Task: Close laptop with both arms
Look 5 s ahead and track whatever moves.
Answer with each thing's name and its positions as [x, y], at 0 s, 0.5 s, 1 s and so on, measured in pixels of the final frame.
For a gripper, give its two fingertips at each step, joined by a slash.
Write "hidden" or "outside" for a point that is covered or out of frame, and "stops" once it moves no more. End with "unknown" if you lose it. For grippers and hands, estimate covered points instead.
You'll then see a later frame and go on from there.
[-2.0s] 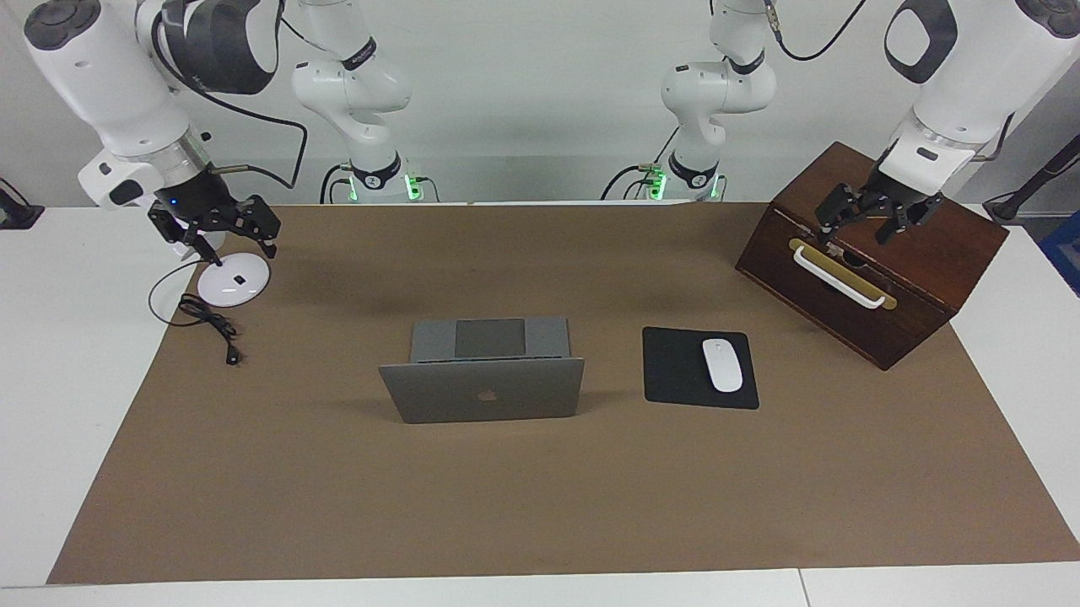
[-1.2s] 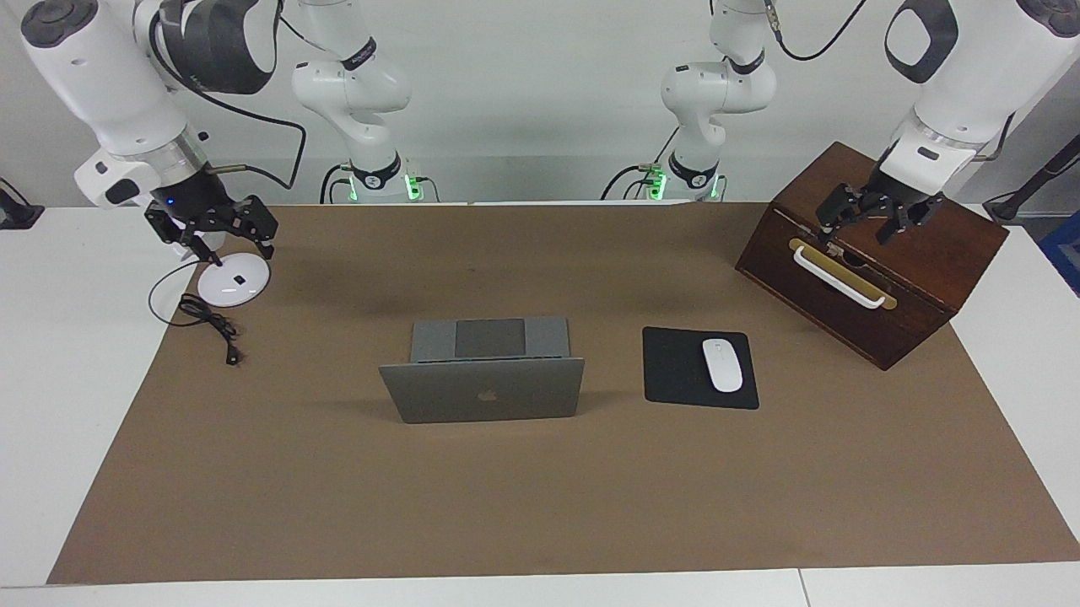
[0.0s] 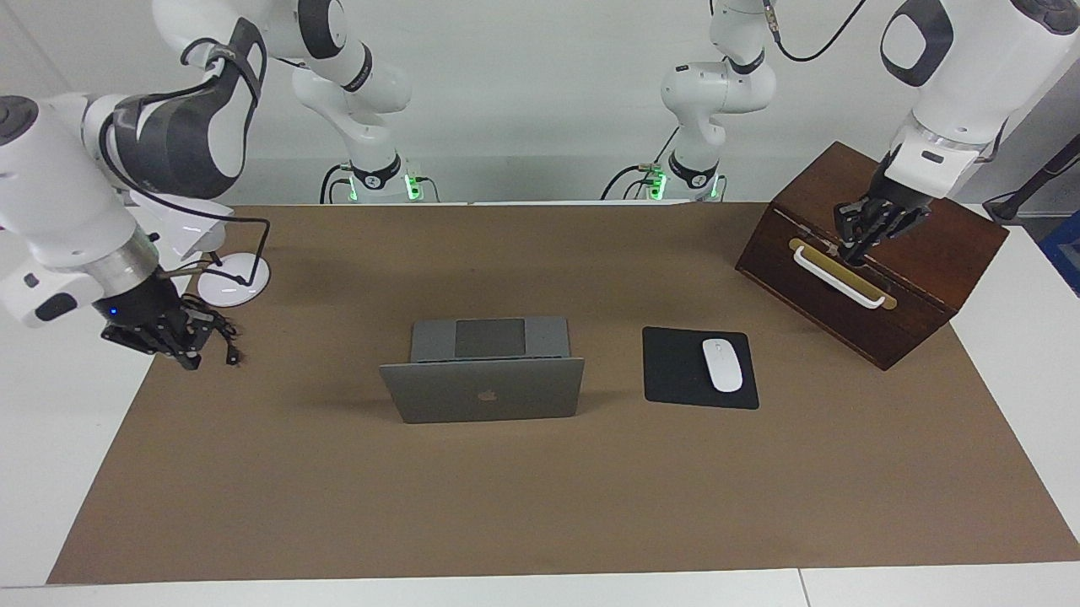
robot's left gripper: [843, 254]/[858, 253] [851, 257]/[852, 257] [817, 265]/[818, 265] [741, 285]/[741, 286] [684, 285]/[685, 285] [639, 283]/[640, 283] [603, 290]/[603, 290] [577, 299]/[578, 299] [566, 306]/[566, 307] [557, 321]/[557, 321] [555, 324]/[555, 325]
robot's right gripper: [192, 361]/[192, 360] [305, 397]/[306, 397] [364, 391]/[365, 391] [410, 392]/[410, 393] [424, 389]/[425, 389] [423, 385]/[424, 385] [423, 385]/[424, 385] [420, 386]/[421, 386] [419, 386]/[420, 386] [412, 388]/[413, 388] [409, 391]/[410, 391]

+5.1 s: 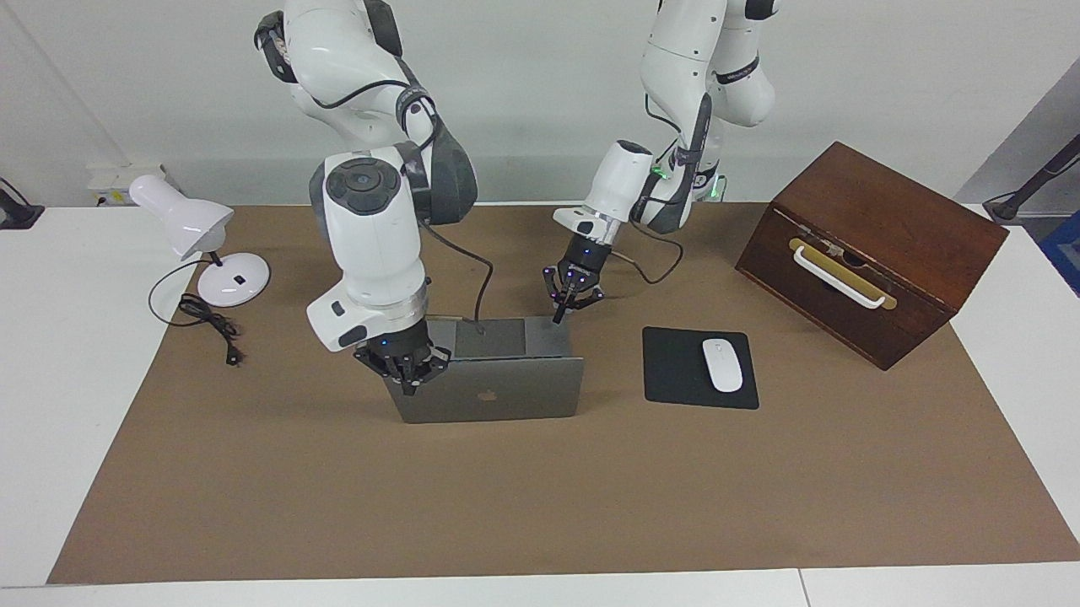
robot's right gripper: [412, 390]/[413, 390] [429, 371]/[430, 371] [432, 362]/[433, 362] [452, 320]/[453, 320] [450, 319]/[450, 319] [449, 320]/[450, 320] [449, 322]/[449, 322] [449, 325]/[449, 325] [450, 328]/[450, 328] stops

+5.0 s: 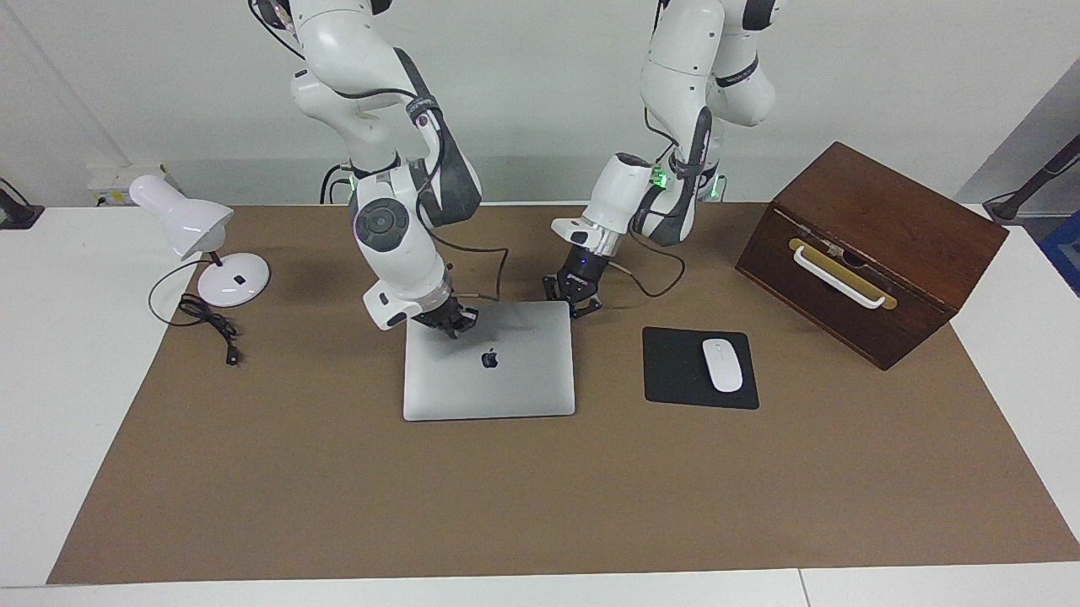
robot's left gripper: [554, 331]/[555, 331] [554, 331]/[555, 331] [555, 331]/[555, 331] [555, 331]/[555, 331] [555, 331]/[555, 332] [557, 333]/[557, 333] [562, 335]/[563, 335] [570, 329]/[570, 329] [581, 301]/[581, 301] [600, 270]/[601, 271] [638, 223]/[639, 223]
robot's right gripper: [454, 335]/[455, 335] [455, 337]/[455, 337] [455, 336]/[455, 336] [446, 324]/[446, 324] [416, 315]/[416, 315] [354, 288]/[354, 288] [299, 258]/[326, 257] [247, 222]/[305, 222] [242, 215]/[299, 215] [235, 237]/[293, 236] [225, 241]/[283, 241]

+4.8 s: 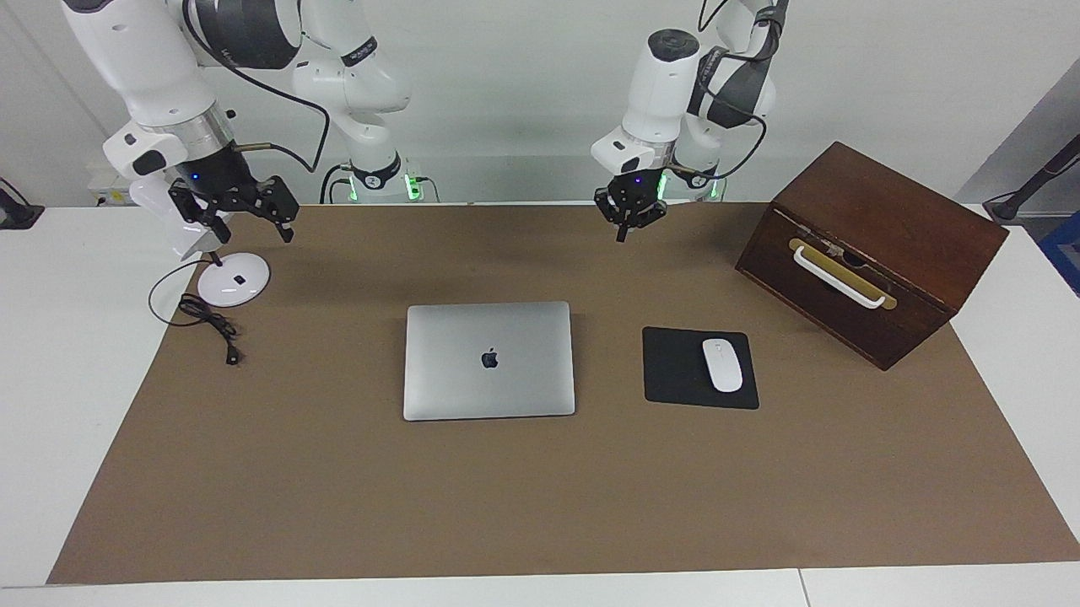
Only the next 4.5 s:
robot's left gripper: [619, 241]/[619, 241] [667, 214]/[667, 214] [738, 215]/[743, 215] [774, 213]/[824, 214] [825, 213]/[882, 211] [841, 229]/[896, 225] [817, 230]/[870, 227] stops

